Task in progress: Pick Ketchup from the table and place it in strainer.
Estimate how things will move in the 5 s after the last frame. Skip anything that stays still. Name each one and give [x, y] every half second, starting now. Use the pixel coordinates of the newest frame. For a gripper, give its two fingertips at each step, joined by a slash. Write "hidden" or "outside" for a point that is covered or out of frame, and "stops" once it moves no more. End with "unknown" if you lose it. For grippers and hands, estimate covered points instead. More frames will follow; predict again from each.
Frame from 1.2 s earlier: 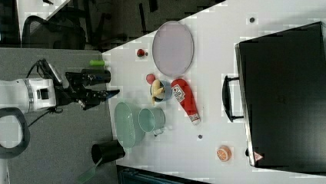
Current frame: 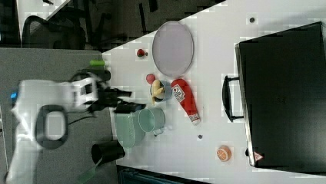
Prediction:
red ketchup bottle: [185, 99] [185, 99] [185, 99] [186, 98] [187, 98] [184, 97] [167, 97] [137, 97] [127, 104] [123, 114] [118, 124]
black two-finger gripper: [145, 106]/[131, 94] [160, 101]/[148, 92] [175, 95]/[165, 91] [188, 97]/[176, 95] [197, 103]/[183, 102] [194, 101]/[184, 100] [177, 100]/[168, 100] [147, 100]/[138, 100] [136, 109]/[127, 108] [129, 120]/[121, 119] [122, 131]/[115, 129]

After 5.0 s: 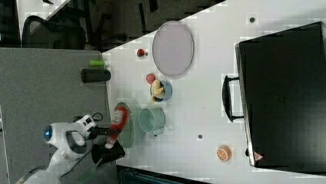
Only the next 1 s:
red ketchup bottle: [117, 125] [129, 125] [129, 125]
black two-finger gripper: [121, 132]/[115, 130] [129, 127]/[124, 125] [118, 120]/[109, 112]

